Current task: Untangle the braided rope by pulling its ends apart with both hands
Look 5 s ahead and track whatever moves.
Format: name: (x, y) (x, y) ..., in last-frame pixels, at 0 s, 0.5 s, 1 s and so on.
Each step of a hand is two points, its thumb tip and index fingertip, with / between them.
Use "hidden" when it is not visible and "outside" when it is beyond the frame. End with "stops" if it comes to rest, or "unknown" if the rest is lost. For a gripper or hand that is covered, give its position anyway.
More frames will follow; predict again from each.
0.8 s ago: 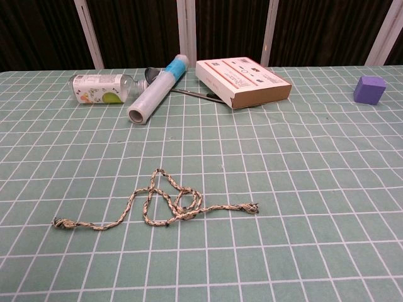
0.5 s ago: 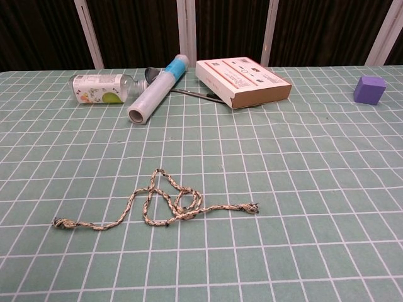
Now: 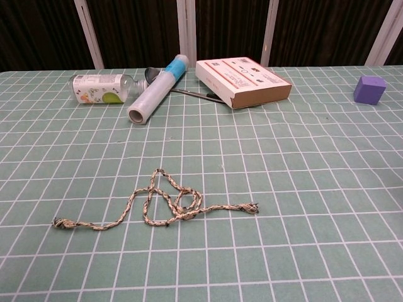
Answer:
braided rope: (161, 205) (161, 205) (161, 205) (161, 205) (161, 205) (162, 205) (163, 204) (166, 202) (169, 201) stops
left robot hand: outside outside outside outside outside outside outside outside (66, 210)/(84, 176) (80, 229)/(90, 205) (90, 230)/(96, 218)
right robot hand: outside (332, 185)/(317, 161) (270, 202)/(264, 185) (244, 210)/(243, 196) (239, 210)/(241, 200) (240, 208)/(243, 202) (242, 201)/(246, 195) (250, 187)/(254, 182) (261, 178)/(266, 173) (265, 179)/(270, 174) (266, 179)/(271, 174)

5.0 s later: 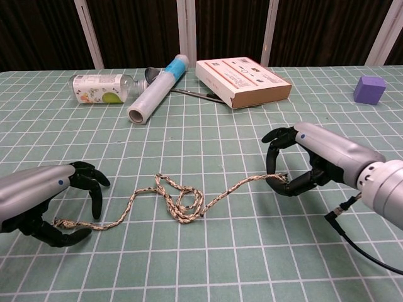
braided rope: (171, 201) (172, 200) (173, 200) (184, 190) (190, 164) (198, 144) (205, 134) (212, 139) (224, 156) (234, 170) (238, 176)
left robot hand: (90, 230)/(96, 218) (95, 229)/(98, 221) (96, 228)/(96, 223) (95, 200)/(94, 196) (59, 149)/(58, 145) outside outside outside (22, 168)/(21, 164) (15, 178)/(24, 160) (8, 189)/(27, 155)
right robot hand: (266, 179)/(271, 174) (268, 178)/(272, 173) (270, 178)/(274, 173) (282, 163)/(286, 158) (327, 133)/(331, 128) outside outside outside outside outside outside

